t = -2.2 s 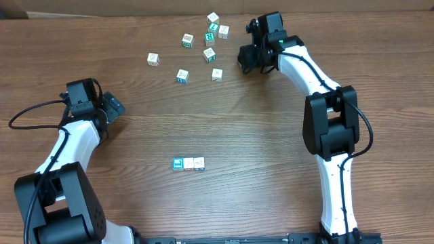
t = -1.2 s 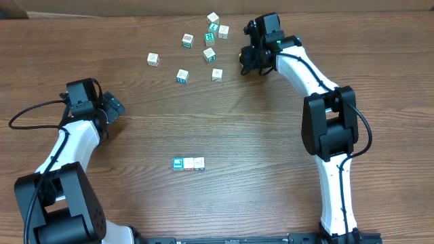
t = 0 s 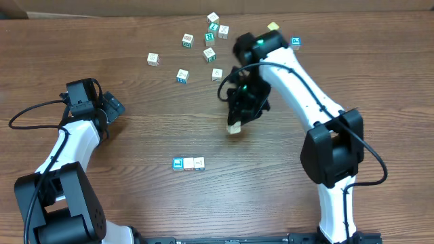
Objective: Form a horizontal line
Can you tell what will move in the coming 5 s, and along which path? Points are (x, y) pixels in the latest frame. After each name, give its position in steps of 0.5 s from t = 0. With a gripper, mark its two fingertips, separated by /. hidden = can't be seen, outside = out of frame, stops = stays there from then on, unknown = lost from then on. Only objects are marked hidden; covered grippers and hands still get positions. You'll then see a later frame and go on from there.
yellow-topped wooden block: (234, 127) (228, 136) (227, 144) (227, 147) (227, 149) (227, 149) (226, 150) (223, 154) stops
robot's right gripper: (234, 122)/(241, 122) (226, 133)/(234, 132) (223, 142)/(231, 141) (219, 142)/(237, 140) (224, 125)/(255, 123) (244, 130)/(245, 130) (234, 140)/(235, 140) (224, 149)/(225, 149) (227, 144)/(228, 144) (243, 141)/(244, 141) (239, 146)/(239, 146)

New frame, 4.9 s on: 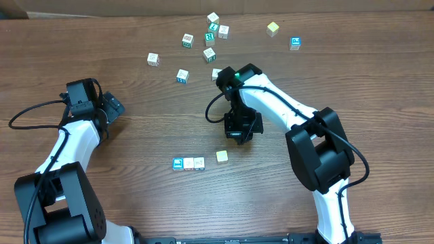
yellow-topped wooden block: (222, 157) (221, 157) (221, 157) (220, 158) (220, 158) (220, 158) (218, 159) (215, 161) (211, 163) stops
robot's right gripper: (241, 143)/(241, 143) (233, 151)/(234, 151) (231, 153)/(231, 153) (230, 155)/(230, 155) (233, 153)/(233, 153) (233, 157)/(233, 157) (231, 158)/(231, 158) (224, 163)/(224, 163) (220, 163)/(222, 163) (219, 165)/(221, 165) (222, 163)/(224, 163)

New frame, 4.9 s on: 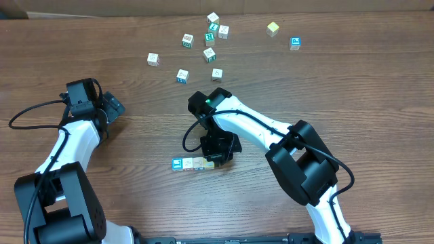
robot's right gripper: (220, 165)/(221, 165) (234, 135)/(237, 135) (254, 103)/(281, 106) (270, 98)/(299, 104) (267, 88)/(295, 95) (267, 88)/(295, 95) (267, 88)/(295, 95) (267, 88)/(295, 95) (268, 84)/(296, 91) (275, 56)/(307, 66) (284, 52)/(319, 63)

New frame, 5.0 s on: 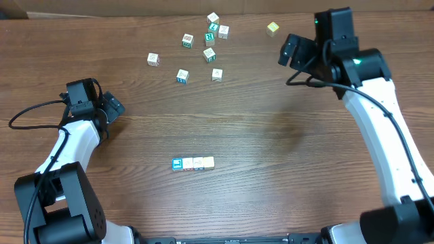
robot's right gripper: (284, 52)/(319, 63) (283, 69)/(316, 77) (285, 100)/(318, 105) (278, 103)/(310, 103) (275, 112)/(305, 110) (281, 122)/(312, 121) (284, 132)/(315, 130) (288, 140)/(319, 138) (290, 144)/(321, 141) (293, 143)/(325, 139) (294, 141)/(328, 134)

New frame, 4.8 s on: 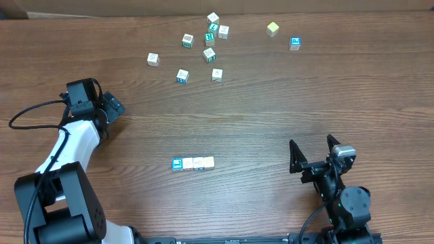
robot's left gripper: (88, 124)/(111, 103) (88, 124)/(111, 103) (88, 124)/(111, 103) (88, 124)/(111, 103) (86, 123)/(110, 102) (70, 108)/(95, 84) (78, 117)/(107, 97) (98, 114)/(130, 106) (114, 146)/(145, 141) (119, 154)/(150, 149) (120, 158)/(151, 154)

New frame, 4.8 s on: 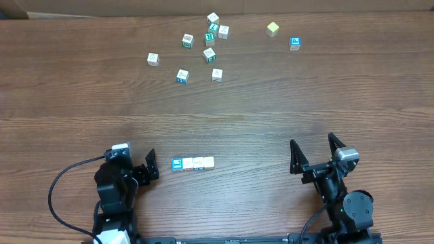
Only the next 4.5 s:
robot's left gripper: (120, 156)/(151, 152) (120, 162)/(151, 157) (113, 150)/(147, 146) (110, 142)/(147, 143) stops

